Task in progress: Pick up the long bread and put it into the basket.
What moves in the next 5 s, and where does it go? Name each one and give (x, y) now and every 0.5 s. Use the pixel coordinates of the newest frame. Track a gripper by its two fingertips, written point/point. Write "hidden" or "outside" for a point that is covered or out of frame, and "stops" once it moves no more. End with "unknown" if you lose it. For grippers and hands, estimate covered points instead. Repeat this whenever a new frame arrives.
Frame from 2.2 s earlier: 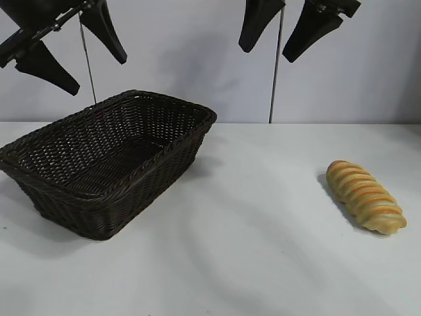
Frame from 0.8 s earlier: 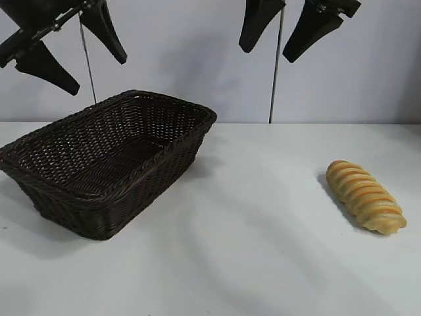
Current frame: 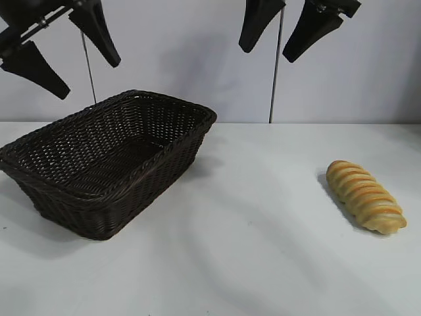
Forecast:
dark wicker basket: (109, 163) (109, 163) (109, 163) (109, 163) (109, 163) (109, 163) (109, 163) (115, 167) (132, 150) (151, 148) (170, 167)
left gripper: (65, 98)/(116, 66) (27, 53)/(85, 17) (19, 90)/(73, 56) (12, 126)/(62, 95) (4, 163)/(50, 134) (18, 185)/(55, 156) (31, 206)/(60, 177) (40, 210)/(57, 191) (44, 180)/(55, 171) (55, 162)/(66, 157) (74, 172)/(85, 167)

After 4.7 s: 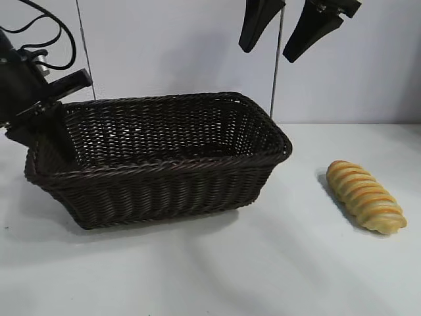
dark wicker basket: (159, 159) (178, 174) (190, 183) stops
left gripper: (62, 167)/(74, 162) (83, 175)/(95, 171) (88, 178)/(112, 174) (77, 160)/(119, 153) (74, 130)/(118, 112) (72, 100)/(116, 71) (70, 82)/(116, 47) stops
right gripper: (245, 51)/(289, 61) (244, 51)/(288, 61) (244, 51)/(288, 61) (244, 51)/(288, 61) (244, 51)/(288, 61) (244, 51)/(288, 61) (244, 52)/(289, 62) (264, 56)/(308, 62) (321, 57)/(367, 59) (353, 58)/(400, 58) (361, 128)/(409, 126)

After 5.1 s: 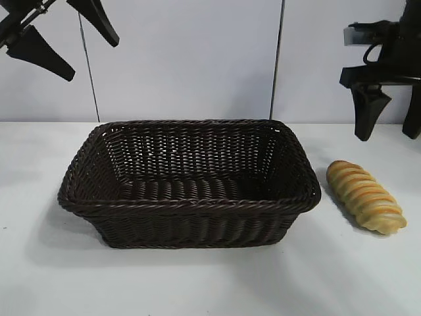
long ridged bread: (366, 197) (366, 196) (368, 183) (370, 170) (373, 131) (346, 106) (289, 121) (233, 136) (203, 153) (187, 178) (180, 188)
right gripper: (362, 140)/(410, 138) (360, 190)/(406, 187) (364, 184)/(403, 178) (368, 179)/(400, 169) (372, 143)/(401, 132) (345, 118)/(373, 107) (290, 134)/(317, 121) (234, 149)/(261, 135) (204, 167)/(231, 152) (194, 171)/(235, 164) (201, 120)/(250, 120)

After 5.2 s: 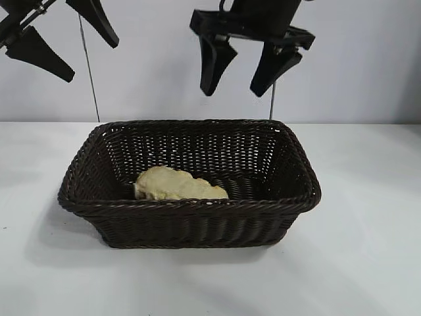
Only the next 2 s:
right gripper: (207, 95)/(257, 96) (260, 60)/(309, 67) (253, 57)/(303, 67) stops

